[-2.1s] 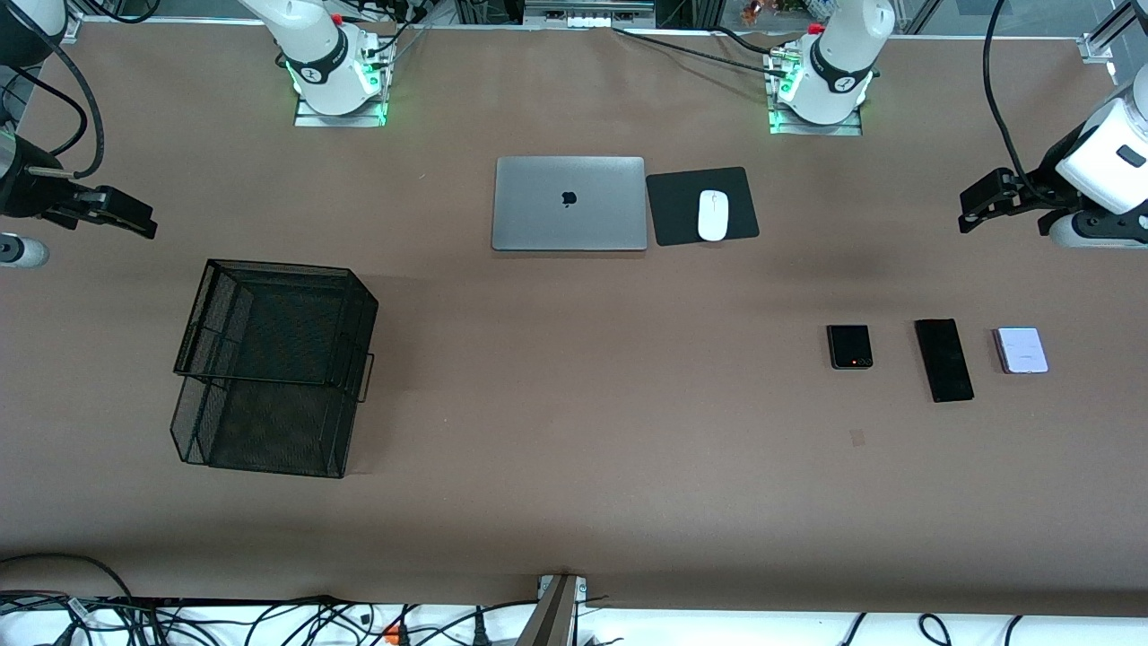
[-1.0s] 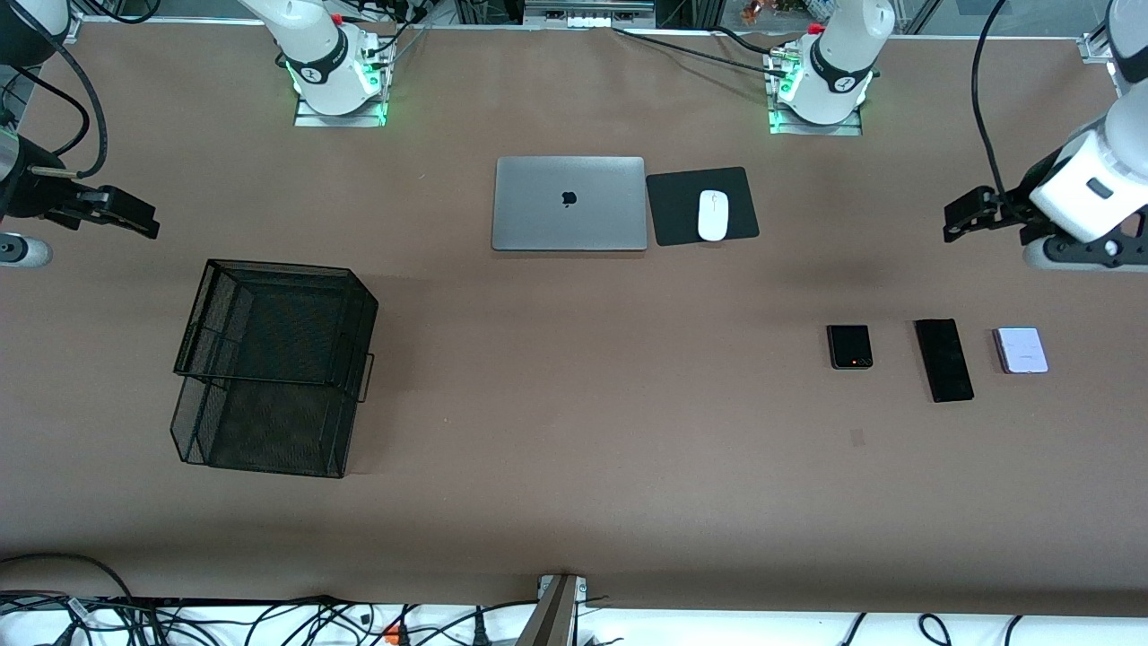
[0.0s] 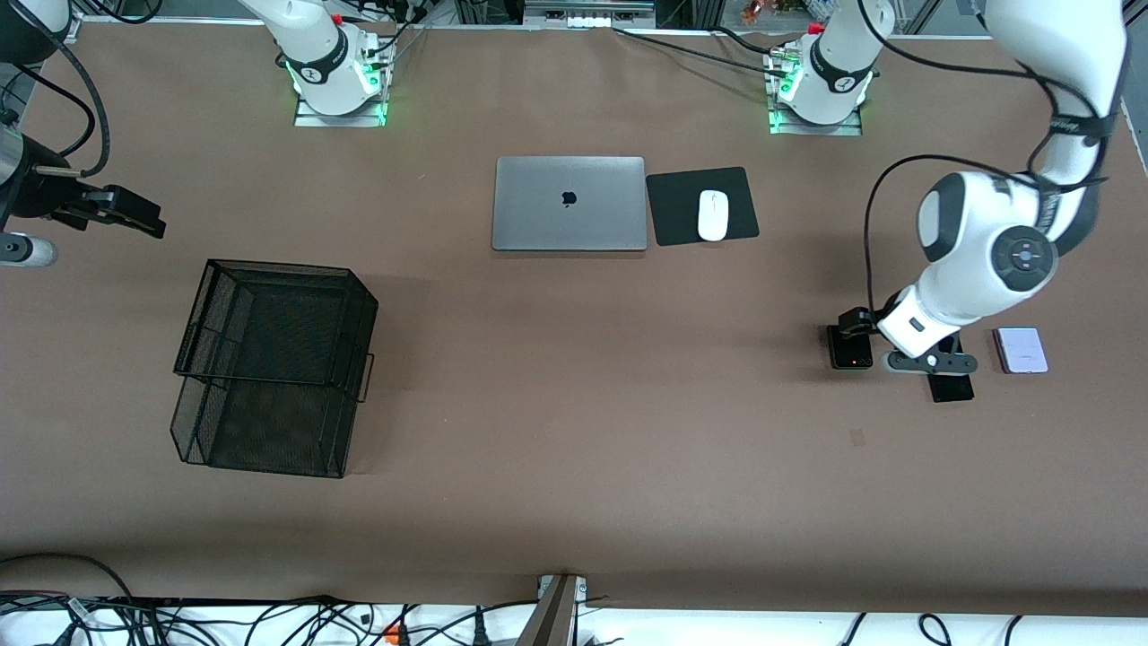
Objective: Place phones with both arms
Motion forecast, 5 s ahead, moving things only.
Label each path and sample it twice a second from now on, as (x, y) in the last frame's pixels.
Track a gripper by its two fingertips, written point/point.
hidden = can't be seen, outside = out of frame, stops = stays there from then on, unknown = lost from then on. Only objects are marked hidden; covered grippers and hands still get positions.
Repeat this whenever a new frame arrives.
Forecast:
small square black folded phone: (850, 346) (850, 346) (850, 346) (850, 346) (850, 346) (839, 344) (744, 340) (649, 337) (569, 334) stops
robot's left gripper: (846, 333)/(897, 336) (826, 341)/(872, 341) (824, 346)/(869, 346) (829, 350)/(874, 349) (830, 351)/(869, 351) (828, 349)/(866, 348) (746, 351)/(789, 351) (580, 342)/(618, 342) (541, 336)/(587, 335) (695, 358)/(746, 343) (841, 354)/(898, 344)
robot's right gripper: (89, 224)/(159, 232) (90, 222)/(160, 230) (92, 224)/(162, 231) (93, 224)/(163, 232) (94, 224)/(163, 232) (94, 225)/(164, 232) (97, 231)/(167, 238) (116, 245)/(185, 250) (110, 264)/(179, 265) (182, 275)/(248, 278) (448, 284)/(506, 291)

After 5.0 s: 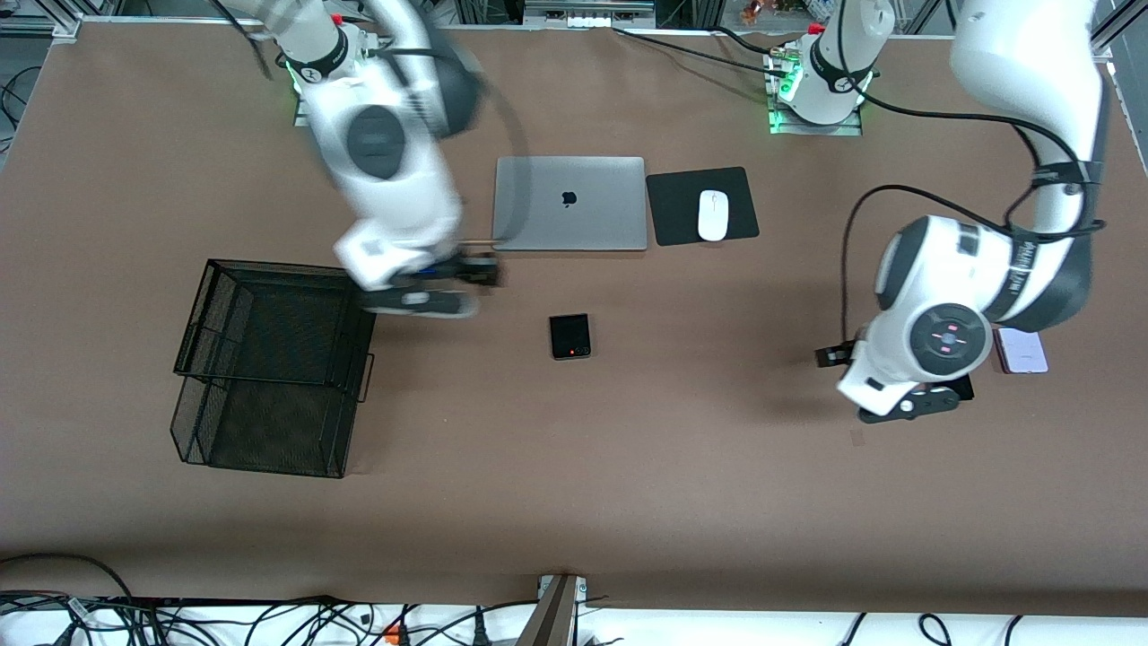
small square black folded phone: (570, 336) (570, 336) (570, 336) (570, 336) (570, 336) (570, 336) (561, 335) (526, 332) (318, 330) (235, 316) (234, 319)
long black smartphone: (944, 359) (944, 359) (944, 359) (944, 359) (941, 360) (936, 362) (911, 361) (848, 362) (682, 343) (571, 329) (569, 327)
robot's left gripper: (833, 355)/(890, 344) (873, 348)/(925, 343) (935, 343)/(985, 342) (920, 351)/(968, 351) (921, 353)/(960, 353) (910, 358)/(949, 360) (899, 351)/(941, 353) (823, 349)/(867, 352) (659, 331)/(700, 333) (547, 316)/(589, 316) (634, 335)/(683, 324)
robot's right gripper: (424, 285)/(482, 291) (572, 294)/(622, 300) (548, 343)/(595, 345) (551, 345)/(596, 346) (552, 345)/(598, 345) (550, 346)/(596, 346) (555, 347)/(593, 347) (495, 336)/(539, 339) (307, 326)/(357, 332) (211, 319)/(255, 327) (204, 324)/(250, 334)

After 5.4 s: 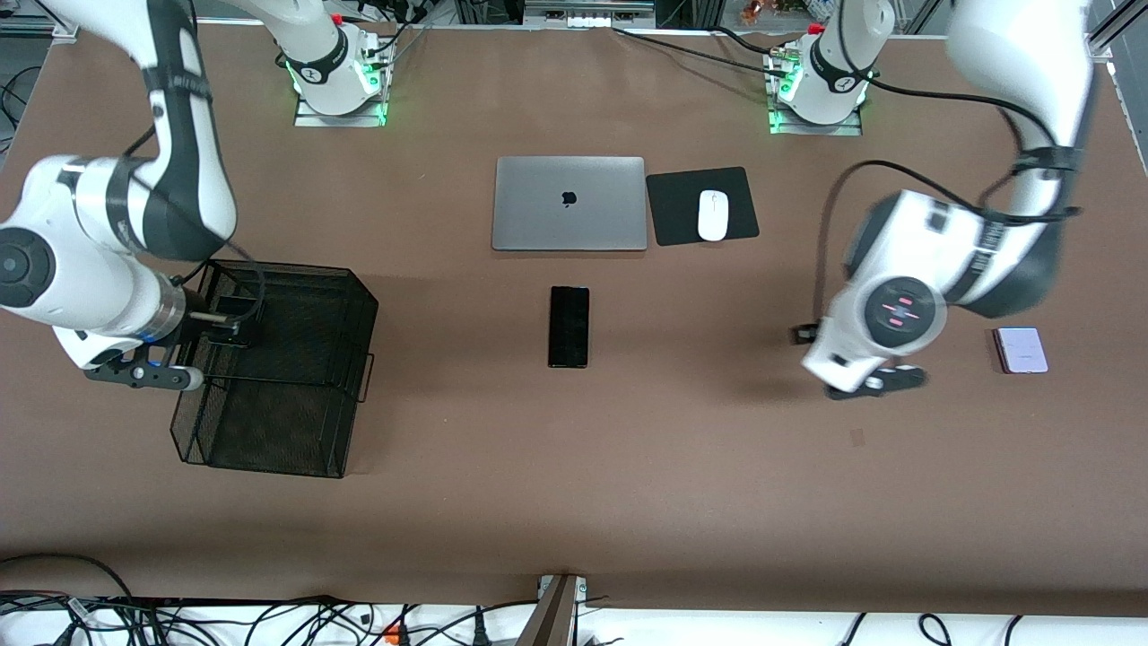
long black smartphone: (569, 327) (569, 327) (569, 327) (569, 327) (569, 327) (570, 328) (536, 327) (410, 325) (300, 323) stops
lilac folded phone: (1021, 350) (1021, 350) (1021, 350) (1021, 350) (1021, 350) (1013, 353) (962, 365) (828, 368) (643, 353) (572, 341) (545, 336)
robot's left gripper: (810, 334)/(868, 323) (960, 340)/(1017, 337) (1016, 342)/(1066, 348) (1001, 345)/(1045, 351) (995, 344)/(1038, 349) (995, 347)/(1033, 352) (966, 351)/(1006, 363) (815, 355)/(855, 371) (617, 345)/(659, 354) (531, 327)/(574, 331) (589, 342)/(637, 342)
robot's right gripper: (197, 328)/(255, 336) (363, 299)/(423, 307) (544, 271)/(595, 279) (548, 304)/(595, 312) (547, 315)/(592, 323) (551, 317)/(588, 324) (539, 311)/(580, 319) (398, 310)/(447, 316) (268, 307)/(316, 309) (276, 311)/(320, 314) (269, 318)/(325, 320)

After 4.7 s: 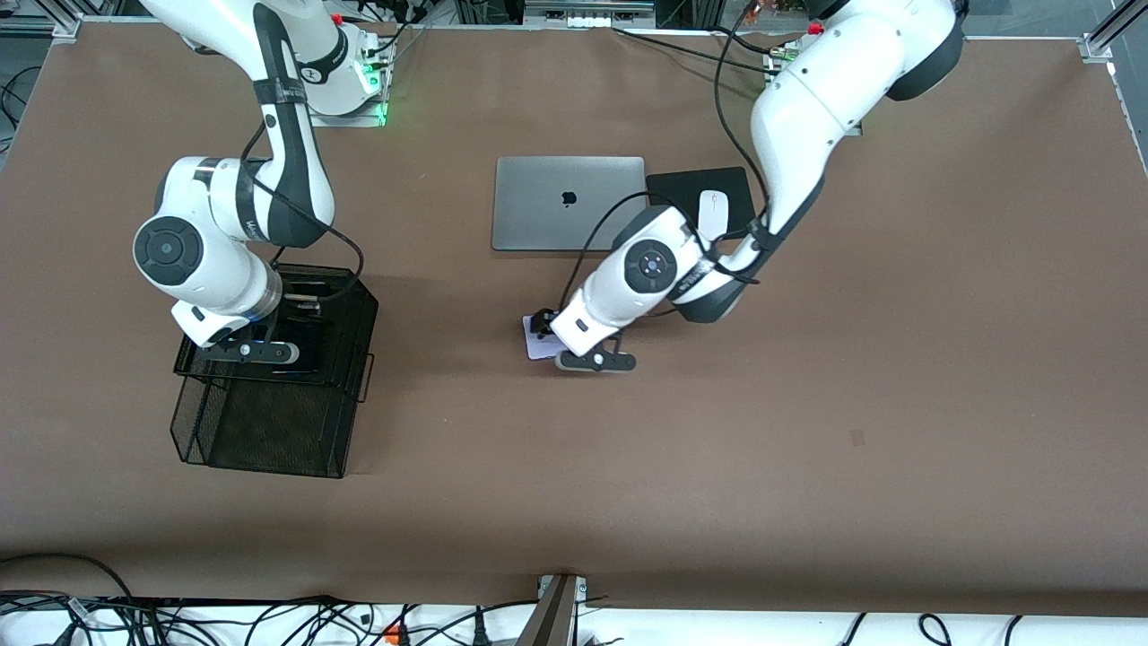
lilac folded phone: (545, 336) (545, 336) (545, 336) (545, 336) (545, 336) (545, 336) (532, 336) (505, 336) (479, 337) (378, 362) (268, 401)
robot's left gripper: (540, 333)/(585, 336) (667, 343)/(720, 344) (841, 338)/(904, 345) (969, 275)/(1047, 273) (946, 239)/(1023, 240) (940, 229)/(1018, 235) stops
robot's right gripper: (272, 316)/(324, 320) (264, 313)/(325, 313) (406, 294)/(465, 297) (513, 317)/(565, 315) (524, 341)/(570, 336) (521, 342)/(567, 338) (519, 343)/(565, 340) (526, 342)/(566, 340) (499, 338)/(543, 338) (344, 364)/(395, 367) (219, 408)/(272, 407)

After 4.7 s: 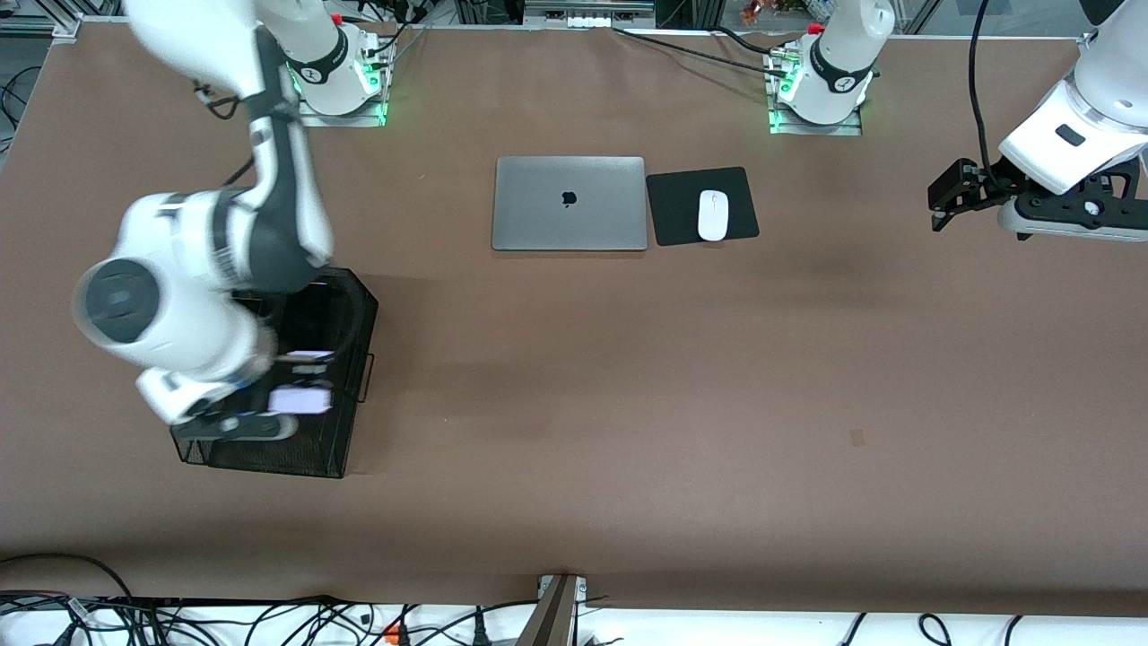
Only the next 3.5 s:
lilac folded phone: (303, 382) (237, 417) (248, 426) (263, 429) stops
robot's right gripper: (270, 387)/(322, 388) (208, 422)/(260, 421) (205, 441)/(255, 438) (242, 432)/(286, 429) (209, 429)/(264, 426) (139, 355)/(204, 351) (138, 291)/(208, 291) (89, 225)/(160, 228)

